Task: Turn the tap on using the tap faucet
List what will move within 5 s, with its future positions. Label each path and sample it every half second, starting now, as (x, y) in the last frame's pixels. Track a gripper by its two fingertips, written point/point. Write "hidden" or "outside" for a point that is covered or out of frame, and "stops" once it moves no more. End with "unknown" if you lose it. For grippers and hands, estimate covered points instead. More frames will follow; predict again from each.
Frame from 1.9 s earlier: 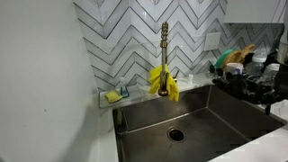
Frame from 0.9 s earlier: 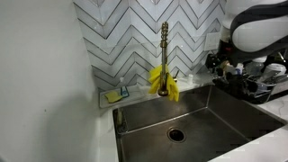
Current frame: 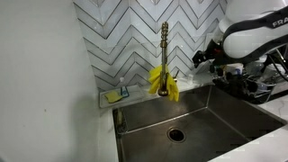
gripper: (212, 64)/(196, 67) (191, 73)/(177, 72) (192, 71)/(179, 70) (192, 71)/(179, 70) (198, 74)/(185, 74) (202, 71)/(191, 73) (193, 74)/(183, 75) (190, 71)/(180, 73) stops

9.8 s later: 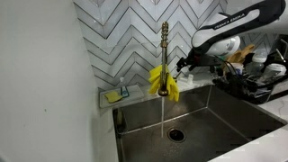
gripper: (189, 70)/(178, 71) (191, 73)/(180, 74) (192, 71)/(181, 72) (187, 73)/(182, 74) (185, 73)/(179, 73) (181, 73)/(180, 73) (181, 73)/(180, 74) (181, 74)/(180, 74) (183, 76)/(181, 76) (183, 77)/(182, 77) (185, 79)/(181, 80)

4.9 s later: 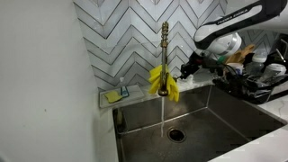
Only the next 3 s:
gripper: (184, 78)/(181, 79) (190, 75)/(182, 76) (197, 69)/(187, 70) (212, 61)/(201, 62) (226, 57)/(215, 59) (235, 56)/(223, 58) (237, 61)/(226, 61)

